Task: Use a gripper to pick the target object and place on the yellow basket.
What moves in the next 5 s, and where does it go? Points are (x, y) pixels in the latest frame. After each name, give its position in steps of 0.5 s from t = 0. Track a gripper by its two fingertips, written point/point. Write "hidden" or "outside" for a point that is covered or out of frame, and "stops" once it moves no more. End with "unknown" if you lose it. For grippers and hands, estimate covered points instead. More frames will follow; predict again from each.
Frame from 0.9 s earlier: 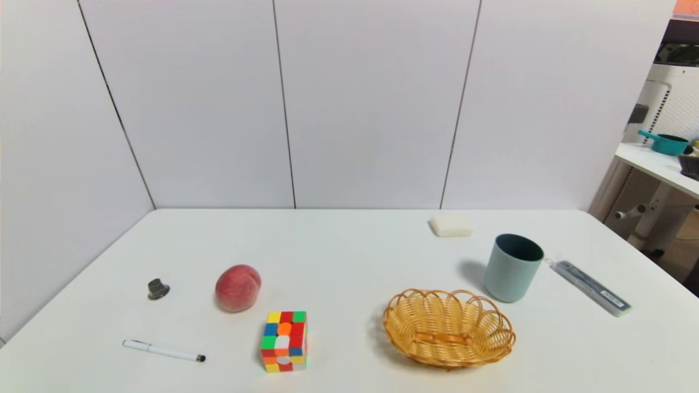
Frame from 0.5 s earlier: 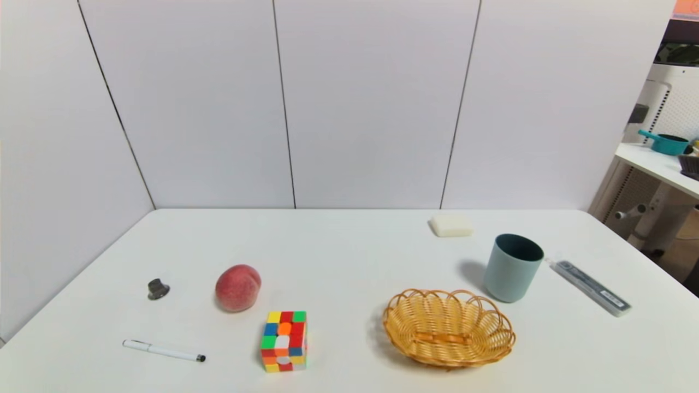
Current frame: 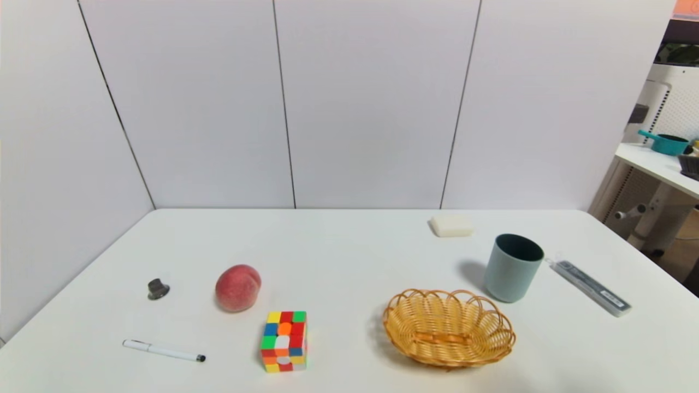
blue-gray cup: (512, 267) (512, 267) (512, 267) (512, 267) (512, 267) (514, 267) (515, 267) (515, 267) (516, 264) (515, 238) (502, 257)
black robot gripper: outside (620, 141)/(683, 132) (578, 183)/(634, 173) (533, 229)/(582, 216) (496, 265)/(541, 252) (487, 273)/(530, 260) (484, 267)/(524, 255) (485, 263)/(520, 253) (487, 260)/(520, 250) (482, 237)/(516, 226) (466, 260)/(500, 241)

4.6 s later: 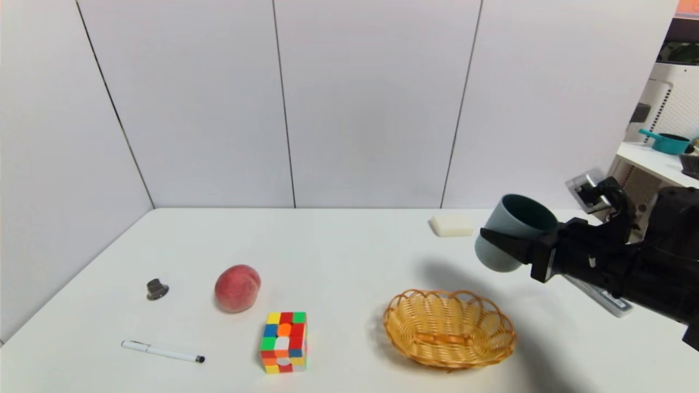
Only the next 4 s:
blue-gray cup: (514, 233) (498, 263) (483, 294) (472, 311) (464, 318) stops
black robot gripper: (481, 231)/(516, 221) (463, 267)/(496, 246) (445, 302)/(477, 272) (436, 316)/(466, 278) (434, 315)/(459, 271) (453, 280)/(480, 234) (550, 227)/(580, 182) (667, 309)/(698, 282) outside

